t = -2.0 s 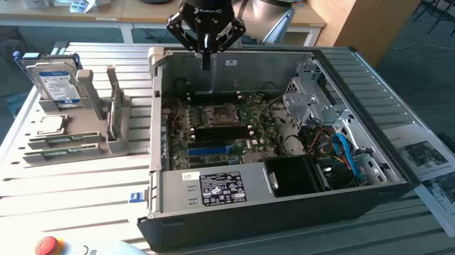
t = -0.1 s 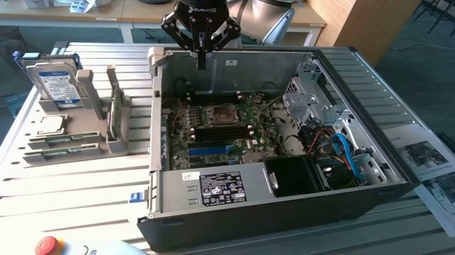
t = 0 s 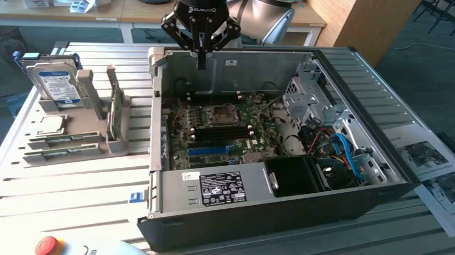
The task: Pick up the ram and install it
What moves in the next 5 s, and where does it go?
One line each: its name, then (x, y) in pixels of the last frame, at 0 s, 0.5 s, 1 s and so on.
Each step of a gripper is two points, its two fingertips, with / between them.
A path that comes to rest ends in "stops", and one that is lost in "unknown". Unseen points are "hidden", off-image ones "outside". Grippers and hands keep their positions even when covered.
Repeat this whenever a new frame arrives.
gripper: (199, 67)/(199, 67) (194, 67)/(194, 67) (189, 67)/(189, 67) (184, 66)/(184, 66) (178, 66)/(178, 66) (173, 65)/(172, 65) (167, 64)/(166, 64) (161, 63)/(161, 63) (155, 62)/(155, 62) (150, 61)/(150, 61) (145, 60)/(144, 60)

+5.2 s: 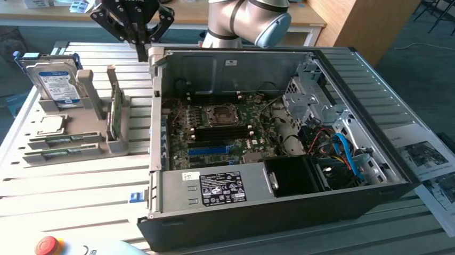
gripper: (142, 59)/(142, 59) (136, 59)/(136, 59) (130, 58)/(130, 58) (124, 58)/(124, 58) (118, 57)/(118, 57) (113, 57)/(113, 57) (109, 57)/(108, 57) (103, 56)/(103, 56) (97, 56)/(97, 56) (90, 56)/(90, 56) (83, 55)/(83, 55)

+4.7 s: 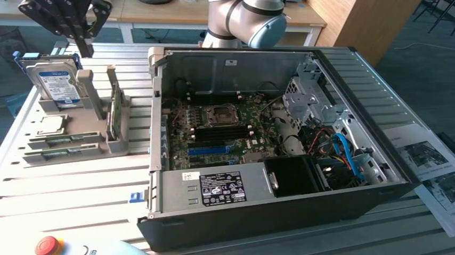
gripper: (88, 56)/(87, 56) (80, 55)/(80, 55) (73, 55)/(73, 55) (67, 55)/(67, 55) (64, 55)/(64, 55) (64, 54)/(63, 54) (61, 54)/(61, 54) (57, 54)/(56, 54) (53, 55)/(52, 55) stops

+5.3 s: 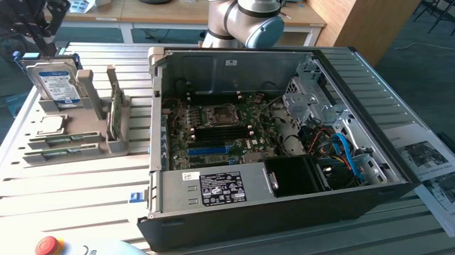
gripper: (51, 55)/(51, 55) (49, 56)/(49, 56) (47, 58)/(47, 58) (45, 59)/(45, 59) (43, 61)/(43, 61) stops

